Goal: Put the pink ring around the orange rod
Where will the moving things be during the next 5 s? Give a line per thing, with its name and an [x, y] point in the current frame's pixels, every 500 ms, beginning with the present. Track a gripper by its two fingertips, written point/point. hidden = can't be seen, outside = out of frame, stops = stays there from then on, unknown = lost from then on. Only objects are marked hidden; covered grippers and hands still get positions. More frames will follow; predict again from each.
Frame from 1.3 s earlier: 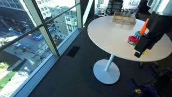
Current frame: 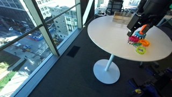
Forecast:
gripper: [143, 33]/[129, 36] [142, 23]/[129, 25] [145, 22]/[132, 23] [147, 22]/[135, 23] [148, 23]/[136, 24] [146, 25]/[134, 26] [140, 30]/[129, 31] [135, 36]/[125, 36] [134, 37]/[125, 37] [133, 39]/[127, 39] [132, 36]/[129, 36]

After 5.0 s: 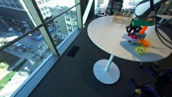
pink ring: [134, 36] [137, 28] [141, 20] [145, 14] [149, 14] [151, 17] [152, 18] [153, 18] [152, 19] stops
gripper: [132, 36]/[129, 36] [134, 29]/[130, 29] [137, 20]/[134, 20] [142, 13]/[139, 14] [147, 14]/[143, 14] [148, 17]/[144, 17] [150, 17]/[146, 18] [150, 18]/[146, 18] [149, 19]/[145, 19] [148, 18]/[144, 18] [150, 19]/[144, 19]

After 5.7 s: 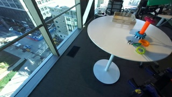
pink ring: [149, 20] [150, 20] [150, 20] [150, 20] [147, 25] [144, 30] [142, 32] stops
gripper: [153, 19]/[141, 20] [152, 18]/[141, 19] [151, 17]/[139, 17] [148, 17]/[137, 16] [147, 17]/[136, 16] [145, 18]/[135, 17] [145, 18]/[134, 18] [152, 16]/[140, 17] [159, 14]/[145, 17] [168, 12]/[153, 15] [170, 10]/[157, 12]

